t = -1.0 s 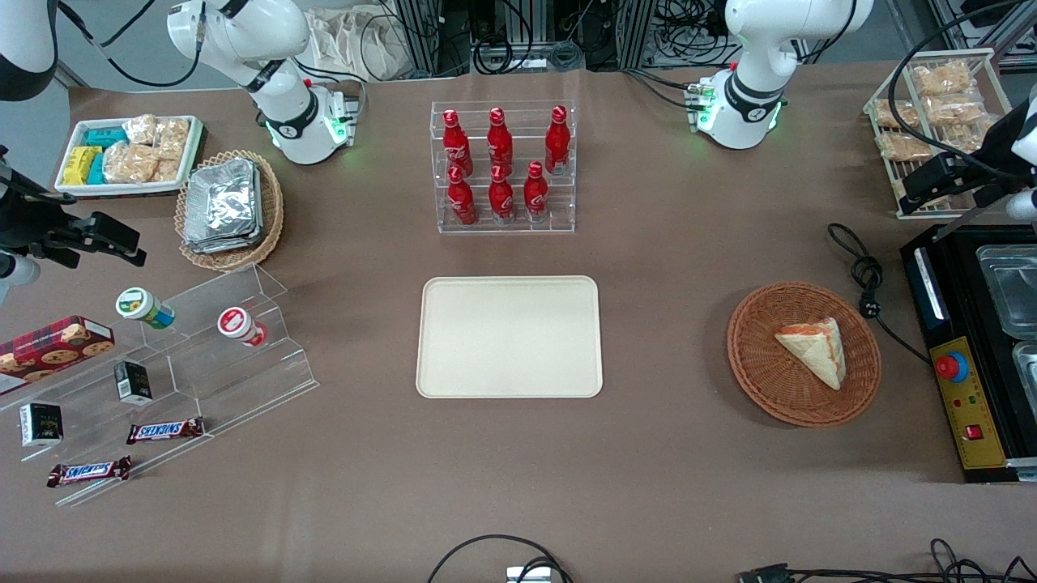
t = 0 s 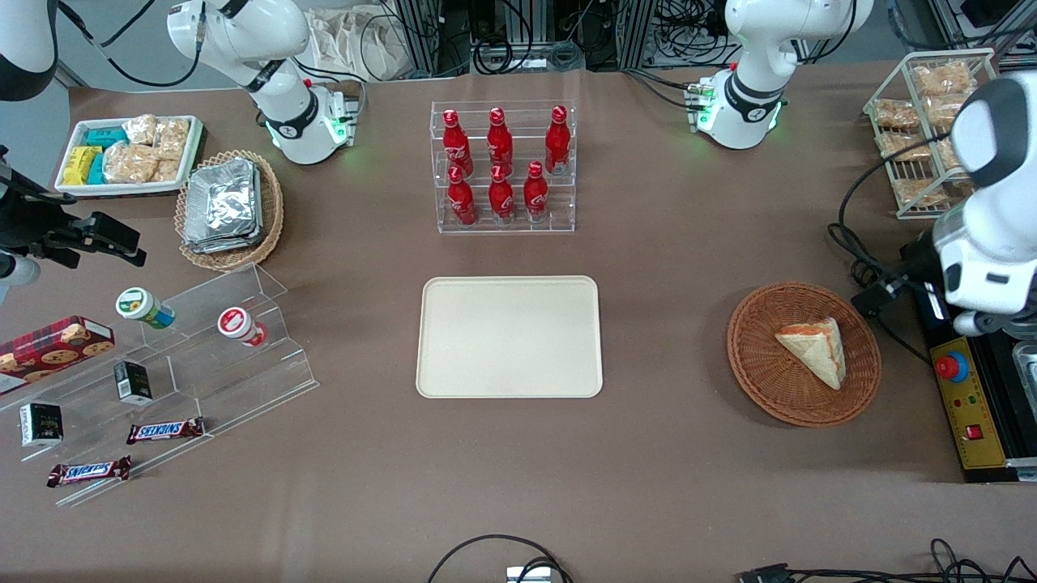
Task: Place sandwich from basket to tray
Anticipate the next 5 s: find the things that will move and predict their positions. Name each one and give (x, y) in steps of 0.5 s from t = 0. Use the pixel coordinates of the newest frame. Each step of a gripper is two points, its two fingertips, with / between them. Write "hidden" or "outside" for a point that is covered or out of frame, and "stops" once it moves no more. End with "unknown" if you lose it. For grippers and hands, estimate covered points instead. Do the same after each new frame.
triangular sandwich: (817, 348) (817, 348) (817, 348) (816, 351) (759, 353) (677, 352) (595, 351) (577, 354) stops
gripper: (858, 302)/(902, 272) (827, 333)/(858, 302) (801, 351)/(829, 321) (801, 350)/(818, 331) (804, 342)/(816, 332) (707, 314)/(717, 310) (588, 327)/(597, 326) (574, 336)/(581, 335) (565, 335)/(581, 334) (549, 334)/(596, 331) (667, 320)/(727, 314)

